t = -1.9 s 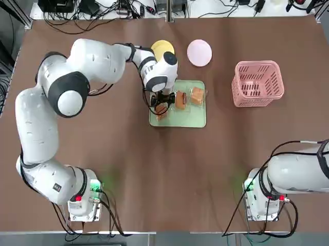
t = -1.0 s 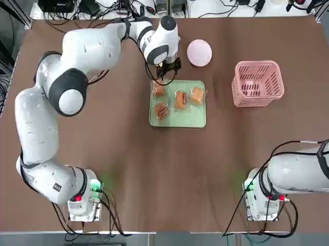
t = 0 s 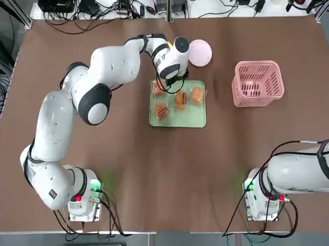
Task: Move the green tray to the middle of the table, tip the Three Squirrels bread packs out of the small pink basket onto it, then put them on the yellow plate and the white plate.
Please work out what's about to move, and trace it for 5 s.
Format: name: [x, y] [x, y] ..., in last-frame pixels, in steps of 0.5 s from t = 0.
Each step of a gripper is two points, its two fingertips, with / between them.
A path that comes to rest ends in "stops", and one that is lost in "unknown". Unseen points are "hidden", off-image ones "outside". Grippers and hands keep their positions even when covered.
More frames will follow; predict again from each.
wrapped orange bread pack: [180, 100] [180, 100] [180, 100] [181, 105] [182, 109] [183, 113] [184, 115] stops
left gripper: [171, 86]/[182, 83] [174, 91]/[182, 89] [176, 94]/[183, 92] [177, 99]/[184, 97] [178, 103]/[185, 102] [179, 107]/[186, 106] [180, 110]/[186, 108] [180, 113]/[187, 111] [178, 106]/[188, 104] [181, 105]/[194, 102] [184, 112]/[199, 108]

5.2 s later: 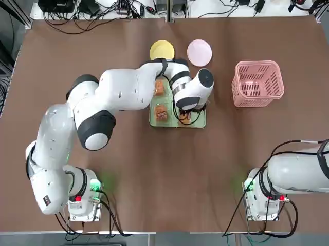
wrapped orange bread pack: hidden [198, 99] hidden hidden [197, 98] [196, 96] [195, 94] [194, 92] hidden hidden hidden
left gripper: [185, 115]/[199, 112] [188, 106]/[201, 104] [190, 103]/[203, 102] [191, 101]/[203, 100] [191, 98]/[202, 99] [190, 96]/[201, 96] [189, 94]/[200, 94] [188, 93]/[199, 94] [186, 100]/[198, 100] [184, 108]/[197, 107] [182, 113]/[197, 113]

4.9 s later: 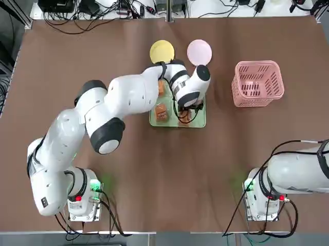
wrapped orange bread pack: [184, 118] [185, 117] [185, 117] [187, 116] [189, 116] [193, 116] [196, 115] stops
left gripper: [182, 113]/[196, 113] [182, 113]/[197, 112] [179, 109]/[194, 111] [181, 111]/[195, 113] [184, 113]/[196, 116] [188, 111]/[200, 113] [187, 103]/[199, 103] [177, 85]/[190, 85] [160, 60]/[176, 60] [128, 33]/[144, 34] outside
right gripper: outside outside outside outside outside outside outside outside [287, 10]/[307, 12] [264, 14]/[282, 13] [228, 32]/[243, 30]

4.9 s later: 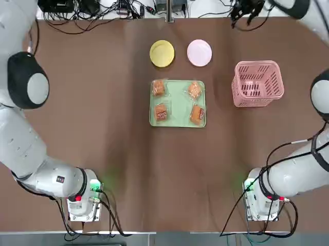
wrapped orange bread pack: [159, 88] [159, 88] [159, 88] [159, 88] [159, 88] [159, 88] [159, 88] [159, 88] [158, 89] [158, 87] [154, 75]
wrapped orange bread pack: [194, 90] [194, 90] [195, 90] [195, 91] [195, 92] [194, 93] [195, 92] [195, 87] [202, 65] [207, 48] [206, 48]
left gripper: outside outside [96, 44]/[112, 40] [128, 59]/[142, 54] [146, 69]/[159, 62] [147, 73]/[160, 67] [152, 88]/[166, 83] [150, 89]/[163, 87] [151, 90]/[163, 88] [152, 89]/[163, 87] [149, 76]/[160, 74]
right gripper: [233, 26]/[248, 24] [208, 55]/[222, 52] [191, 81]/[204, 78] [188, 90]/[202, 88] [188, 91]/[201, 89] [189, 92]/[200, 91] [190, 91]/[200, 90] [190, 86]/[200, 84] [197, 63]/[207, 62] [202, 46]/[212, 44] [202, 45]/[211, 43]

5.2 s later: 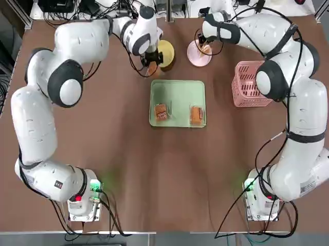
wrapped orange bread pack: [152, 68] [154, 56] [157, 50] [160, 48] [161, 49] [162, 50] hidden [161, 47] stops
wrapped orange bread pack: [196, 115] [196, 115] [196, 115] [196, 115] [196, 115] [196, 115] [196, 115] [196, 115] [196, 115] [195, 114] [194, 96]
wrapped orange bread pack: [205, 51] [203, 53] [200, 54] stops
left gripper: [147, 69]/[157, 67] [149, 57]/[159, 54] [152, 51]/[161, 48] [155, 50]/[164, 46] [156, 50]/[166, 45] [155, 56]/[168, 52] [153, 75]/[167, 73] [154, 101]/[168, 100] [154, 110]/[168, 109] [155, 112]/[167, 112] [156, 109]/[167, 108]
right gripper: [200, 47]/[210, 46] [198, 50]/[208, 48] [197, 46]/[210, 44] [198, 60]/[213, 58] [194, 88]/[208, 87] [190, 106]/[204, 106] [188, 113]/[203, 112] [189, 114]/[203, 114] [190, 114]/[202, 114] [190, 112]/[200, 112] [189, 94]/[200, 94]

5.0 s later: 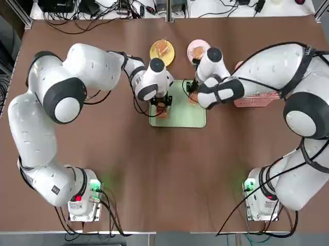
wrapped orange bread pack: [161, 110] [158, 91] [156, 65] [156, 44] [158, 38] [160, 37] [160, 38] [159, 40] [160, 42] [161, 40] [161, 38]
wrapped orange bread pack: [194, 96] [198, 66] [199, 52] [201, 50] [201, 49] [200, 50] [200, 50] [200, 50] [199, 49] stops
left gripper: [156, 109]/[167, 108] [152, 90]/[163, 88] [151, 64]/[161, 61] [151, 44]/[160, 40] [153, 38]/[162, 34] [156, 37]/[164, 33] [155, 38]/[164, 34] [155, 41]/[165, 37] [156, 43]/[165, 38] [156, 40]/[166, 36] [157, 37]/[166, 33]
right gripper: [189, 94]/[200, 94] [193, 62]/[204, 62] [194, 48]/[204, 47] [196, 45]/[206, 44] [197, 45]/[207, 44] [195, 46]/[205, 46] [195, 47]/[205, 46] [194, 47]/[206, 47] [193, 45]/[206, 44] outside outside

